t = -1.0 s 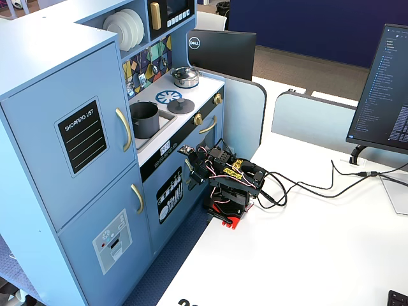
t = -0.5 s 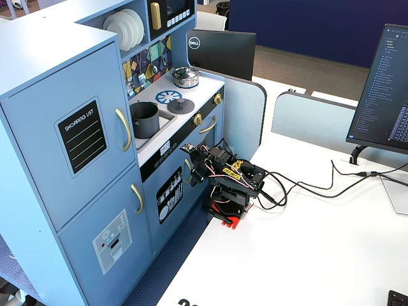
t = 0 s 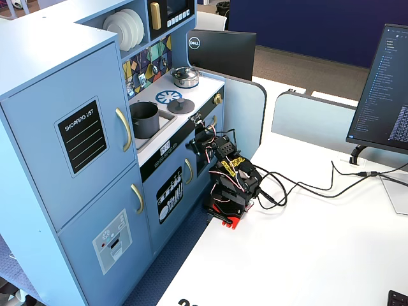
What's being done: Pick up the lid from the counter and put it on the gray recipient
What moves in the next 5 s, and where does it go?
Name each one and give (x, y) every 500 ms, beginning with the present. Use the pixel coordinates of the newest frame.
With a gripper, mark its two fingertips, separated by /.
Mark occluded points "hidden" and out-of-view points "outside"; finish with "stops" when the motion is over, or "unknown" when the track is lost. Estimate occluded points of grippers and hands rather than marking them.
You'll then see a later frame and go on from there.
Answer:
gray lid with knob: (181, 106) (181, 106) (181, 106) (181, 106) (181, 106) (181, 105) (181, 103) (177, 97) (164, 92) (149, 98) (144, 103)
black robot gripper: (187, 149)/(186, 145) (191, 122)/(192, 119) (182, 115)/(188, 115) (177, 110)/(186, 110) (174, 106)/(185, 104) (175, 103)/(183, 100) (177, 100)/(182, 98) (173, 94)/(177, 92) (160, 89)/(164, 87) (145, 95)/(149, 92) (140, 100)/(143, 97)

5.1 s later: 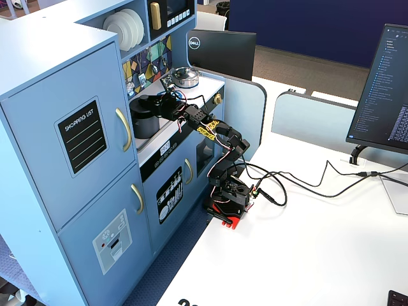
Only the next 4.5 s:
black robot gripper: (139, 101)/(142, 98) (137, 102)/(140, 98) (136, 107)/(139, 104) (136, 108)/(139, 103) (132, 113)/(140, 102) (148, 129)/(158, 118) (168, 163)/(172, 156) (179, 181)/(178, 177) (186, 185)/(185, 182) (191, 188)/(189, 185)

